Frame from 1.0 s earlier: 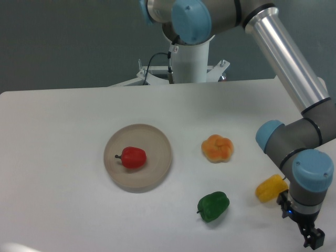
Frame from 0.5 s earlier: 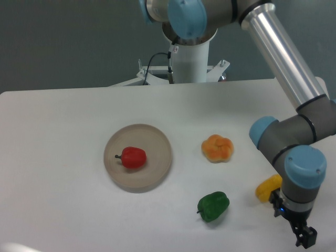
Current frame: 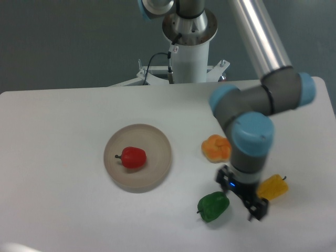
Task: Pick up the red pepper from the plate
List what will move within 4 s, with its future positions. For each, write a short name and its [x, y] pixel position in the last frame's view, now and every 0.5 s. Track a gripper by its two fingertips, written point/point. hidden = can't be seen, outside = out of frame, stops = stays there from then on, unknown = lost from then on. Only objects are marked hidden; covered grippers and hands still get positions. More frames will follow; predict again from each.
red bell pepper: [133, 157] [133, 157] [133, 157] [133, 157] [133, 157] [136, 159] [147, 164] [158, 169] [165, 172]
black robot gripper: [258, 216]/[234, 192] [198, 183]/[176, 161] [166, 171]/[148, 151] [149, 167]/[134, 147] [143, 168]/[129, 148] [144, 170]/[130, 150] [156, 172]/[142, 155] [167, 174]/[154, 160] [175, 176]/[162, 163]

